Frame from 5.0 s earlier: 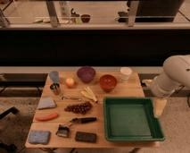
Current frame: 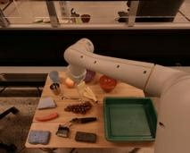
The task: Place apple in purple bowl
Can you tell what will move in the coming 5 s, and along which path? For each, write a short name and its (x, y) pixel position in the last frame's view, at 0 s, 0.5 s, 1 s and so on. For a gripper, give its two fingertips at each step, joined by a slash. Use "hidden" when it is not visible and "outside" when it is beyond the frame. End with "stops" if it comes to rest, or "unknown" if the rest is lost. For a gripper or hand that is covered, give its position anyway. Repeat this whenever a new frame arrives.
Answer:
robot's right gripper: (80, 93)/(66, 77) (72, 93)/(59, 77) (67, 94)/(54, 78) (68, 92)/(57, 75) (73, 89)/(62, 74) (75, 84)/(64, 73) (74, 87)/(63, 74) (74, 86)/(63, 73) (73, 87)/(63, 74) (73, 87)/(64, 74) (72, 88)/(62, 76)

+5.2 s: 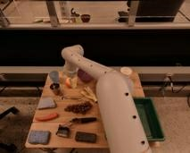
robot's right gripper: (73, 88)/(62, 76) (73, 88)/(62, 77) (75, 86)/(65, 74) (74, 87)/(65, 74) (72, 87)/(62, 76) (70, 86)/(64, 78) (70, 84)/(67, 79) (69, 83)/(65, 79) (71, 85)/(66, 79) stops

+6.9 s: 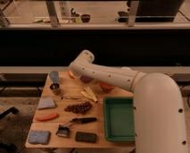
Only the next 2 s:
orange-red apple: (73, 74) (84, 74) (84, 73) (83, 71) (83, 70)
robot's right gripper: (72, 72)/(71, 71) (83, 72)/(83, 71) (84, 67)/(84, 66) (82, 67)/(82, 66) (83, 71)/(80, 63)

